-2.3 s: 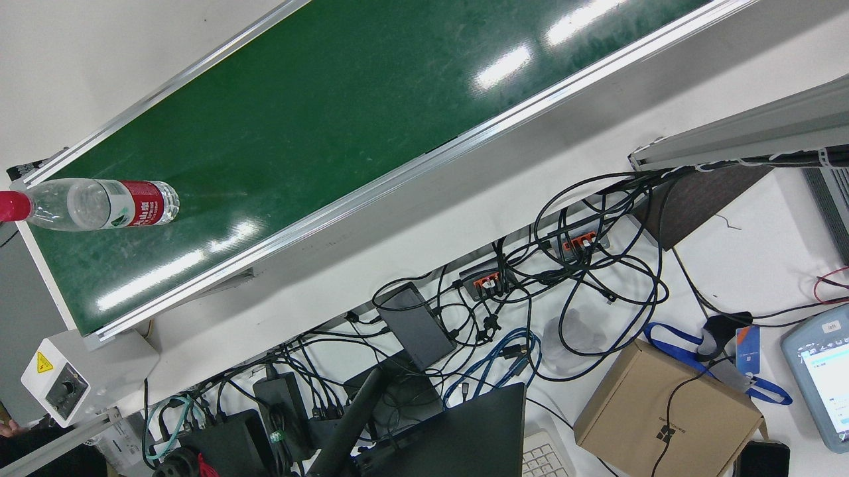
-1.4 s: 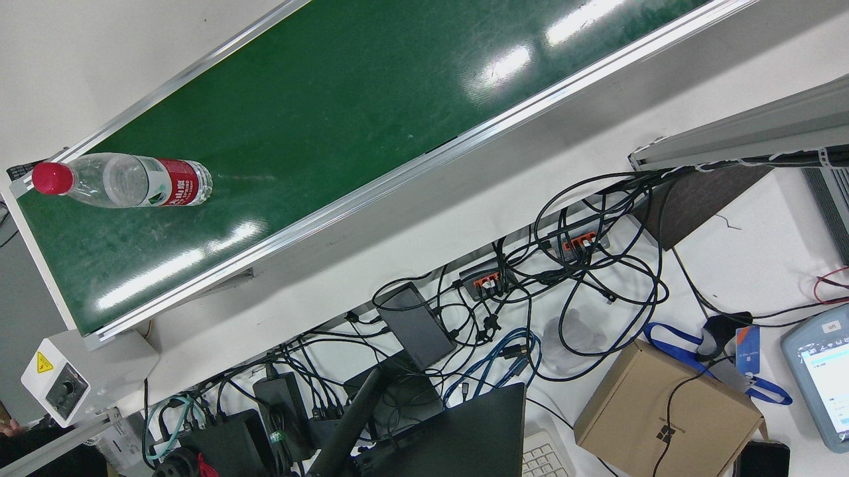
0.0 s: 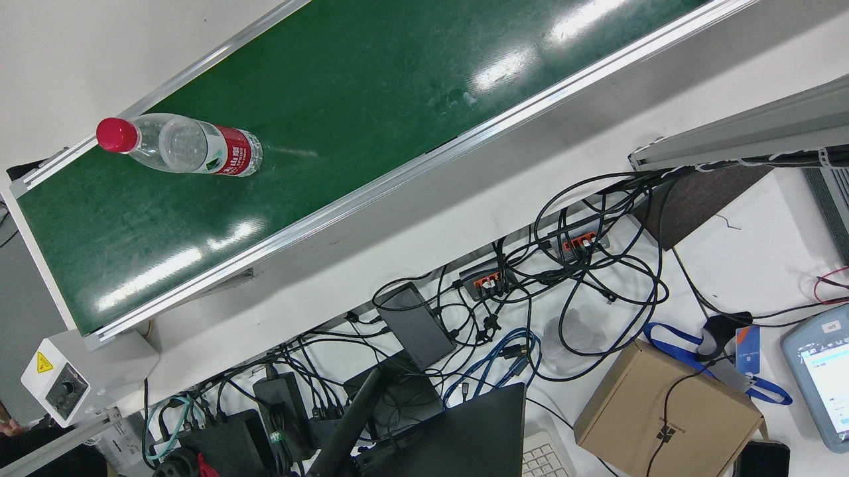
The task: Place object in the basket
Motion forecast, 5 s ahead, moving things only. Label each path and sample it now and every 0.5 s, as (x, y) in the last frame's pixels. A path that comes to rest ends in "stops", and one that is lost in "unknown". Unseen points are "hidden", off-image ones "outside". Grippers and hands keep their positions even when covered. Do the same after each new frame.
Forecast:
clear water bottle with red cap: (184, 146) (203, 133) (222, 121) (243, 108) (265, 95) (287, 81) (318, 63) (348, 46) (379, 29) (411, 13) (441, 2)

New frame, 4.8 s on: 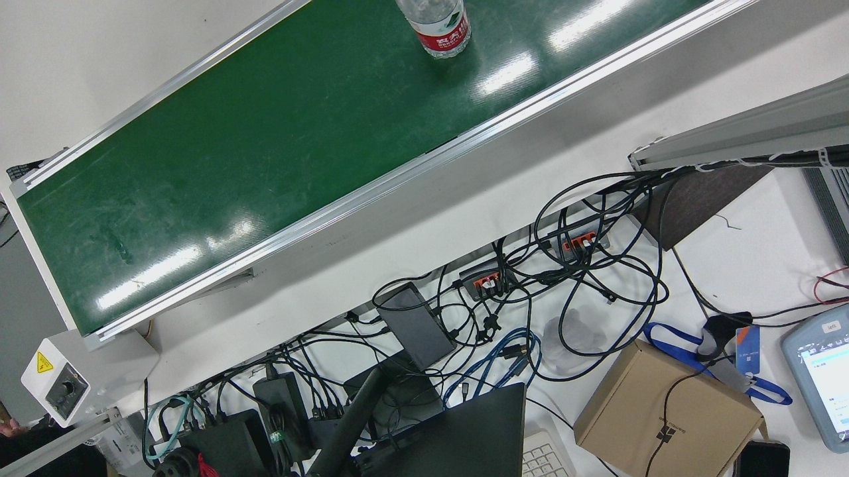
clear water bottle with red cap: (431, 3) (458, 2) (485, 1) (504, 0) hidden hidden hidden hidden hidden hidden hidden

